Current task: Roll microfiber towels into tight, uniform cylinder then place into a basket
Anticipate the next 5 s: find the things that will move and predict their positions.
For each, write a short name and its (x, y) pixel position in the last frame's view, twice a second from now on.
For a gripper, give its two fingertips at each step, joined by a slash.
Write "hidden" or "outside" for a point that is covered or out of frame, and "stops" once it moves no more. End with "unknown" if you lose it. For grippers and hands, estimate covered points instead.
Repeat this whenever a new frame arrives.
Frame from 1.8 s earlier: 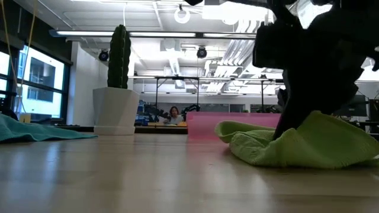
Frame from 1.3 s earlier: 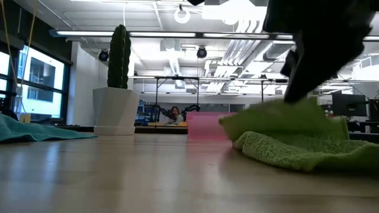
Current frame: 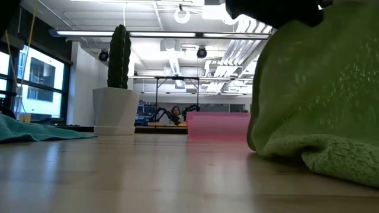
green microfiber towel: (326, 98) (328, 89) (329, 74) (324, 76) (319, 78) (316, 81) (313, 85) (296, 86) (270, 82) (230, 63) (216, 61)
robot's left gripper: (304, 23)/(320, 11) (284, 22)/(295, 8) (286, 9)/(304, 5) (250, 9)/(266, 11) (243, 27)/(259, 28) (255, 36)/(275, 34) (250, 53)/(268, 53) (251, 69)/(252, 70) (186, 17)/(186, 17) outside outside

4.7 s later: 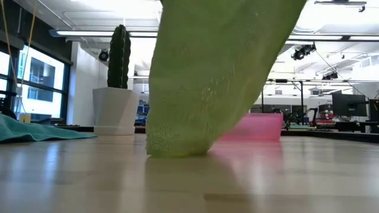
green microfiber towel: (216, 56) (216, 63) (213, 71) (211, 78) (220, 88) (203, 99) (199, 122) (189, 130) (184, 135) (185, 136) (186, 138)
robot's left gripper: outside outside outside (154, 17)/(154, 17) (151, 25)/(151, 25) (108, 17)/(108, 17) (111, 68)/(111, 68) (101, 103)/(101, 103) (128, 103)/(128, 103) (127, 114)/(127, 114) (135, 113)/(135, 113)
robot's right gripper: outside outside outside (277, 24)/(277, 24) (315, 48)/(315, 48) (352, 80)/(352, 80) (301, 84)/(300, 84) (257, 100)/(257, 100) (249, 106)/(249, 106) (253, 126)/(253, 126) (249, 125)/(249, 125)

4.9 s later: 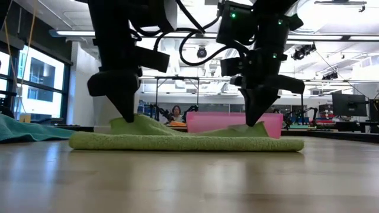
green microfiber towel: (186, 138) (185, 139) (185, 140) (184, 140) (184, 140) (185, 140) (185, 140) (183, 142) (188, 143) (201, 142) (200, 143)
robot's left gripper: (132, 113)/(132, 113) (138, 113)/(138, 113) (138, 113)/(138, 113) (137, 113)/(137, 113) (127, 123)/(127, 123) (127, 121)/(128, 127) (145, 119)/(144, 121) (115, 138)/(117, 140) (123, 135)/(123, 138) (135, 123)/(133, 130) (179, 97)/(183, 97)
robot's right gripper: (249, 124)/(249, 124) (250, 125)/(246, 122) (251, 127)/(246, 126) (260, 145)/(253, 143) (259, 145)/(254, 143) (258, 146)/(254, 143) (260, 146)/(255, 144) (261, 146)/(255, 144) (263, 146)/(258, 144) (275, 140)/(268, 137) (272, 132)/(261, 126)

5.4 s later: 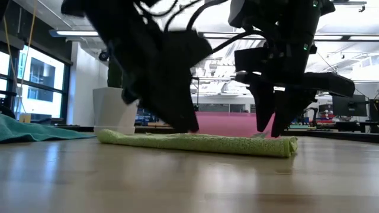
green microfiber towel: (200, 143) (193, 144) (174, 149) (159, 154) (159, 154) (159, 154) (170, 152) (201, 150) stops
robot's left gripper: (188, 121)/(198, 121) (159, 138)/(165, 144) (99, 125)/(88, 127) (54, 89)/(39, 80) outside outside (0, 71)/outside (45, 68)/(29, 50) (123, 56)/(117, 50) (124, 114)/(102, 125) (139, 129)/(115, 145)
robot's right gripper: (272, 136)/(261, 131) (274, 139)/(264, 133) (255, 127)/(244, 122) (174, 90)/(172, 85) (153, 123)/(153, 119) (152, 134)/(152, 130) (177, 151)/(178, 148) (228, 125)/(227, 122) (274, 122)/(258, 114) (271, 134)/(253, 125) (304, 162)/(285, 151)

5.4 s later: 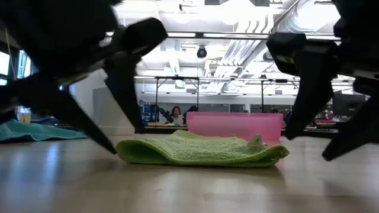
green microfiber towel: (201, 150) (199, 150) (197, 150) (198, 150) (200, 150) (202, 147) (204, 143) (206, 142) (209, 142) (210, 143) (213, 145)
robot's left gripper: (144, 122)/(121, 138) (148, 131)/(126, 145) (128, 144)/(127, 144) (121, 147)/(121, 147) (121, 134)/(121, 134) (128, 130)/(128, 130) (134, 129)/(135, 129) (128, 99)/(128, 97) (176, 100)/(177, 99) (182, 106)/(183, 105) (182, 128)/(183, 128)
robot's right gripper: (320, 155)/(288, 137) (279, 177)/(256, 158) (271, 173)/(269, 171) (285, 168)/(285, 168) (286, 162)/(285, 162) (262, 121)/(262, 121) (263, 144)/(263, 144) stops

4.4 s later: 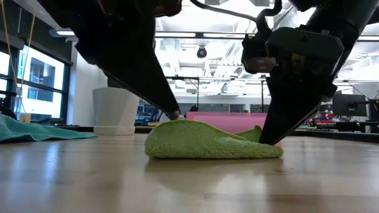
green microfiber towel: (209, 142) (213, 145) (213, 147) (215, 147) (216, 147) (218, 147) (219, 148) (225, 148) (230, 149) (234, 146) (237, 141)
robot's left gripper: (180, 99)/(181, 98) (184, 127)/(185, 127) (167, 138)/(168, 138) (173, 147)/(174, 147) (175, 147)/(176, 148) (175, 148)/(176, 148) (177, 148)/(178, 149) (176, 149)/(177, 149) (191, 136)/(192, 136) (220, 44)/(221, 41) (220, 42)/(220, 40)
robot's right gripper: (262, 145)/(262, 145) (262, 146)/(263, 146) (264, 146)/(264, 146) (268, 81)/(263, 86) (272, 131)/(256, 125) (276, 160)/(254, 145) (270, 160)/(253, 143) (274, 165)/(264, 155) (282, 170)/(282, 169) (306, 155)/(305, 155) (278, 138)/(278, 139)

